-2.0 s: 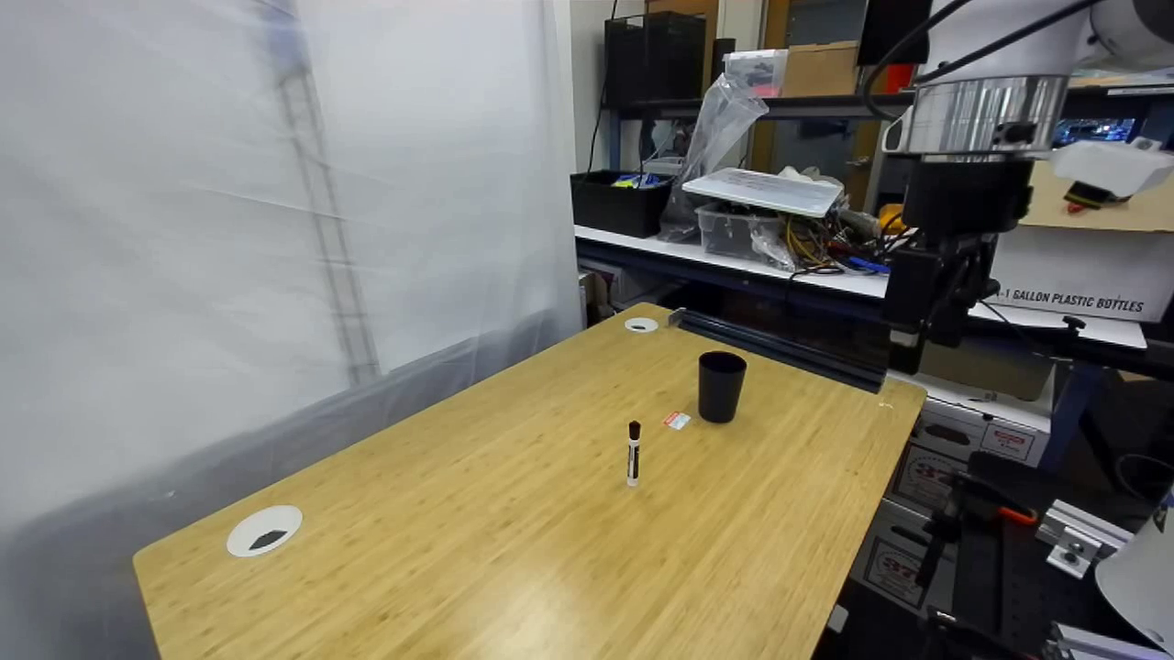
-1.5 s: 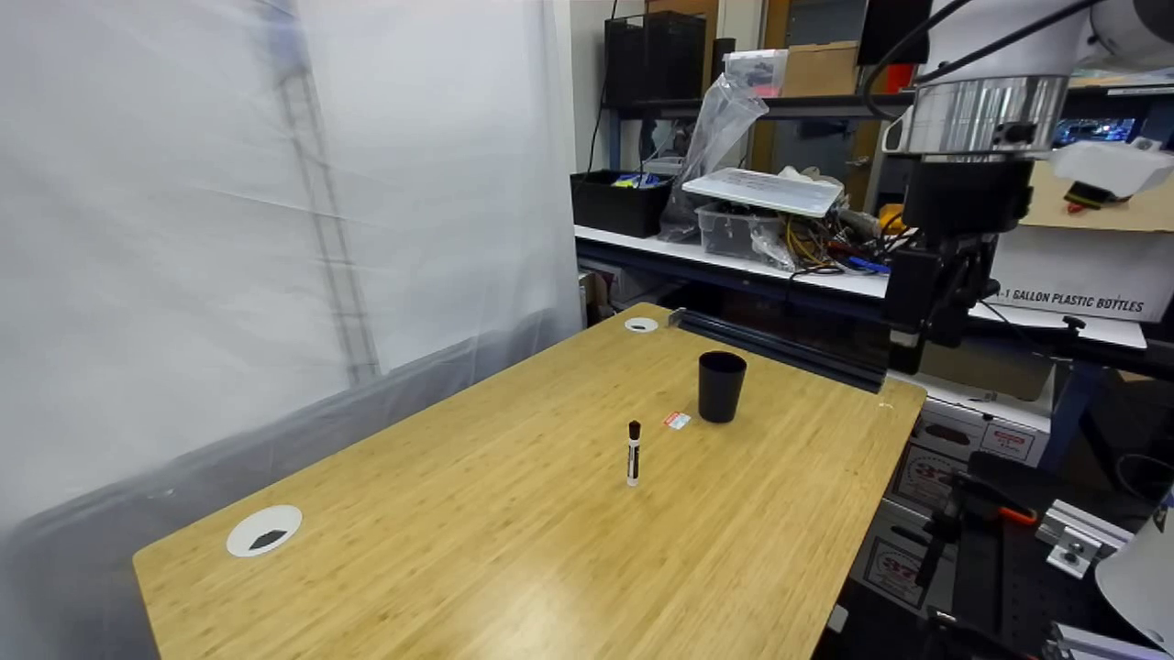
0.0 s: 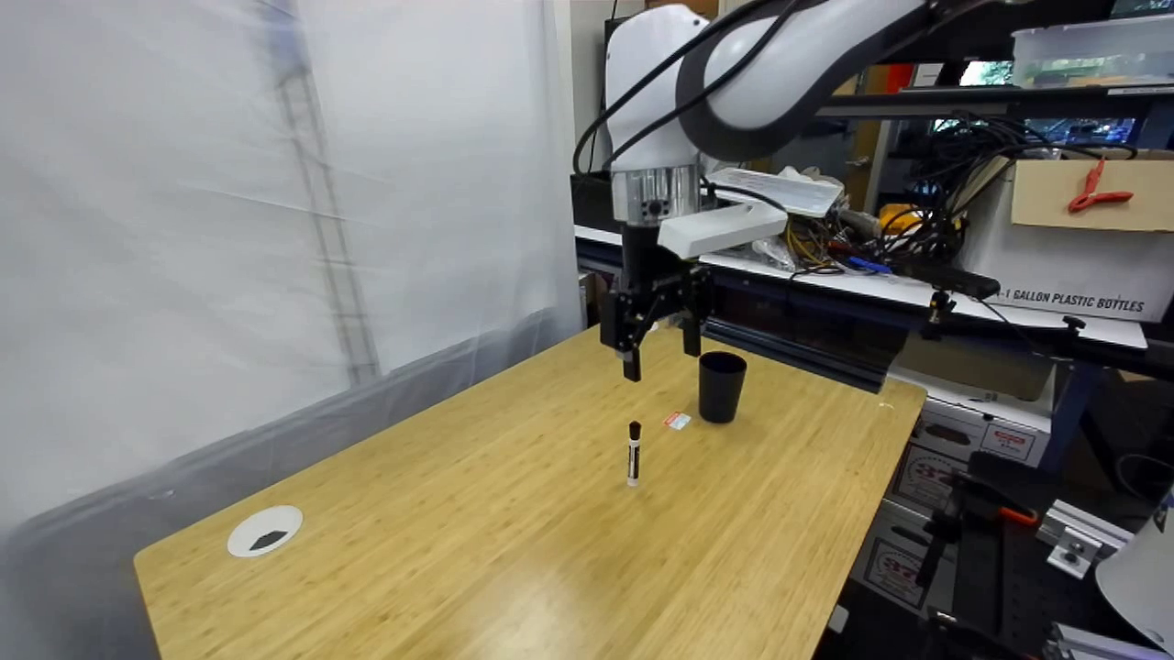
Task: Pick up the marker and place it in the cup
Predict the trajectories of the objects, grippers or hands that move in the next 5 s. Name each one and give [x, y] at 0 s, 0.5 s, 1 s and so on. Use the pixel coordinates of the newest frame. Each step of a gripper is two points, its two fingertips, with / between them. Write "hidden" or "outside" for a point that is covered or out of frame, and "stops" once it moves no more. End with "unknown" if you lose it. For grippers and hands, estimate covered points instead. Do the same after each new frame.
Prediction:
gripper: [687, 353]/[634, 376] [682, 386]/[631, 412] [694, 397]/[645, 424] [676, 398]/[629, 423] [659, 390]/[610, 413] [733, 389]/[674, 427] [725, 385]/[669, 412] [681, 403]/[627, 428] [665, 397]/[612, 420] [667, 406]/[616, 429] [664, 420]/[616, 444]

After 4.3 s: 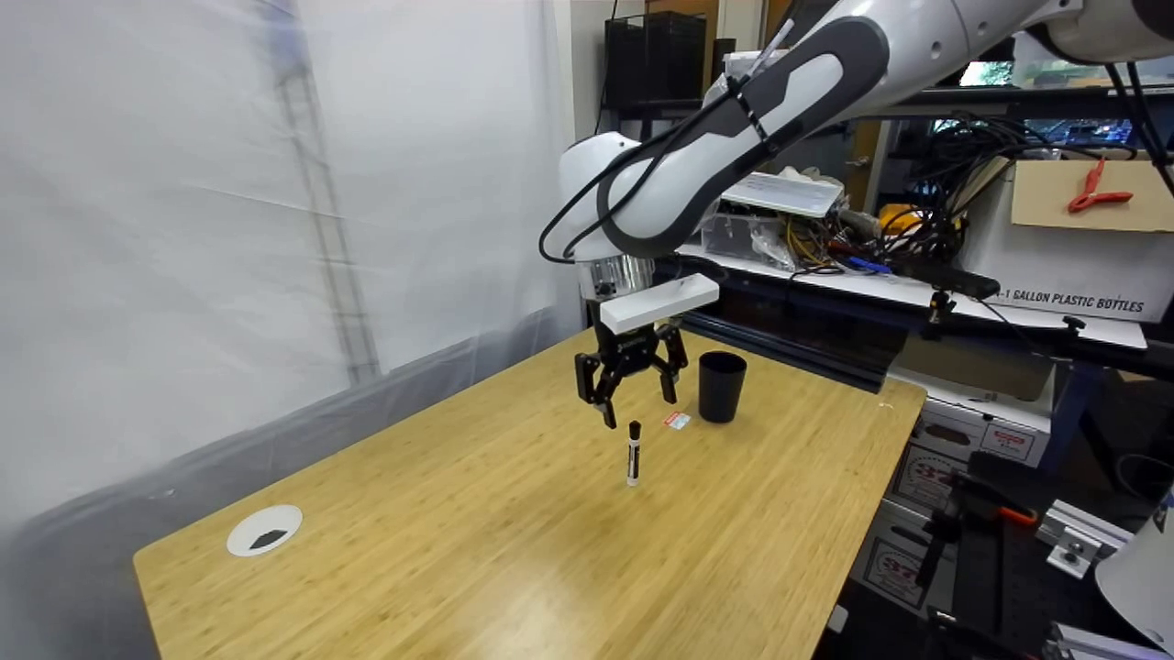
black and white marker: [633, 453] [633, 453] [633, 453] [634, 452] [635, 452] [636, 451] [624, 425] [631, 355] [668, 343] [692, 333] [706, 334]
gripper: [666, 400]/[613, 423] [666, 415]/[617, 438] [661, 430]/[615, 454] [655, 428]/[612, 452] [642, 434]/[619, 446] [635, 440]/[627, 444] [624, 415]/[615, 419] [630, 336]/[620, 340] [667, 328]/[659, 332] [692, 322]/[684, 324] [706, 317]/[698, 319]

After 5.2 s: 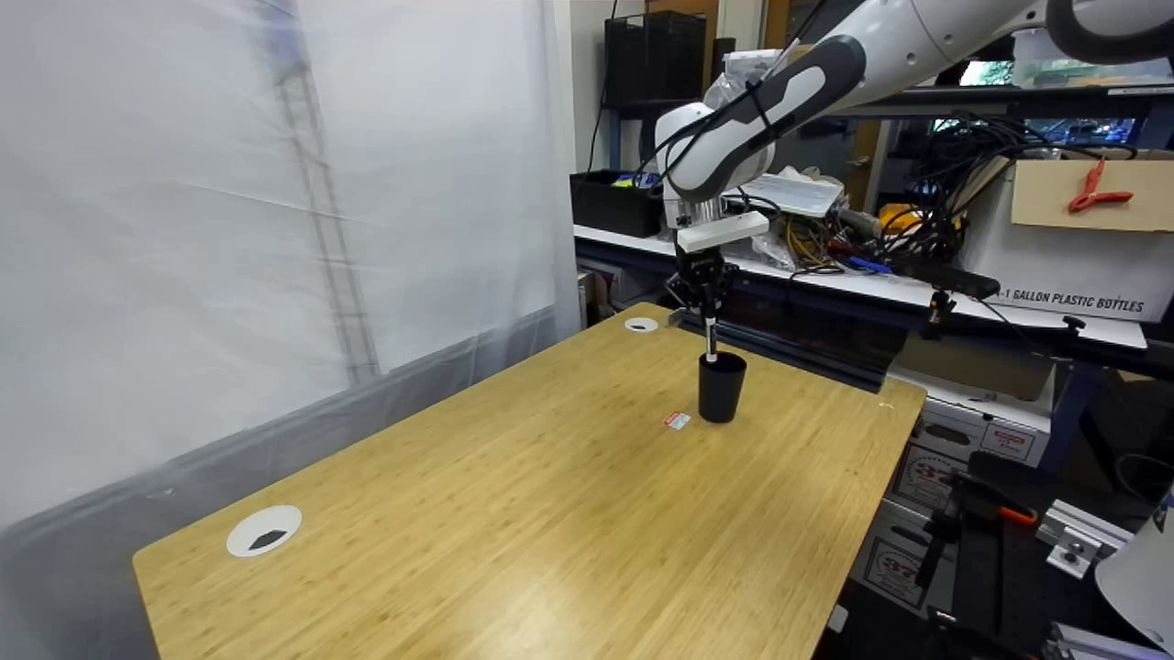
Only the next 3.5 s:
black and white marker: [712, 335] [717, 349] [718, 361] [721, 381] stops
gripper: [712, 321]/[704, 323] [719, 337]/[711, 339] [722, 346]/[708, 349] [728, 338]/[691, 346] [678, 336]/[633, 346] [660, 344]/[618, 357] [661, 344]/[620, 358] unknown

